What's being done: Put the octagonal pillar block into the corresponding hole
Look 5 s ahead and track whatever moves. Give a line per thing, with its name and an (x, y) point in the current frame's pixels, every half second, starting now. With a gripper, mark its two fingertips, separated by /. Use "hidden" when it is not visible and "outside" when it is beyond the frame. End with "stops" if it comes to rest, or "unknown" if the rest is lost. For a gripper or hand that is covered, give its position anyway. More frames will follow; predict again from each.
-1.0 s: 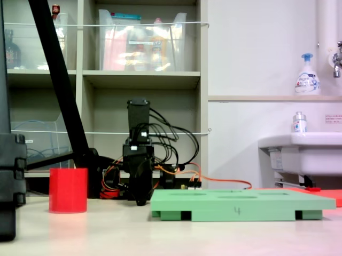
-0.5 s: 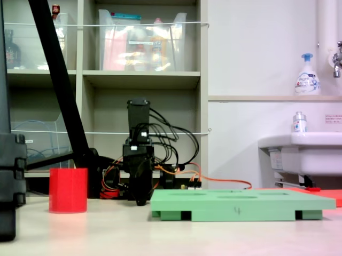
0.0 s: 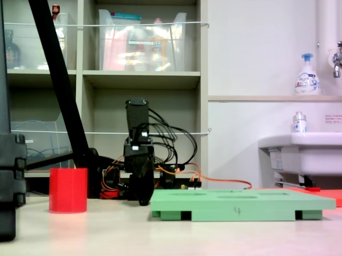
red octagonal pillar block: (68, 190) (68, 190) (68, 190) (68, 190) (68, 190) (68, 190) (68, 190) (68, 190) (72, 188) (81, 166) (139, 159)
black robot gripper: (144, 204)/(144, 201) (141, 204)/(126, 185) (137, 203)/(105, 195) (135, 163)/(92, 155) (124, 166)/(72, 144) (108, 178)/(51, 157) (94, 190)/(33, 170) (91, 197)/(38, 179) (94, 186)/(48, 178) (104, 169)/(64, 154) (163, 157)/(122, 149)

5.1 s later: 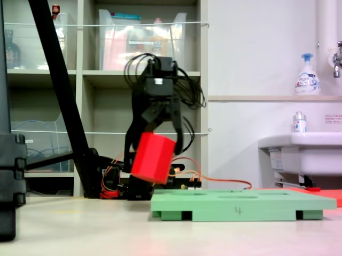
red octagonal pillar block: (153, 158) (171, 166) (184, 170) (190, 175) (191, 177) (192, 179) (192, 181) (190, 185) (189, 188) stops
black robot gripper: (177, 155)/(136, 149) (194, 162)/(154, 155) (208, 165)/(166, 161) (214, 171)/(172, 167) (217, 174)/(173, 169) (219, 176)/(174, 170) (218, 168)/(171, 160) (213, 145)/(162, 133) (208, 122)/(154, 107) (184, 93)/(141, 69) (139, 110)/(125, 105)

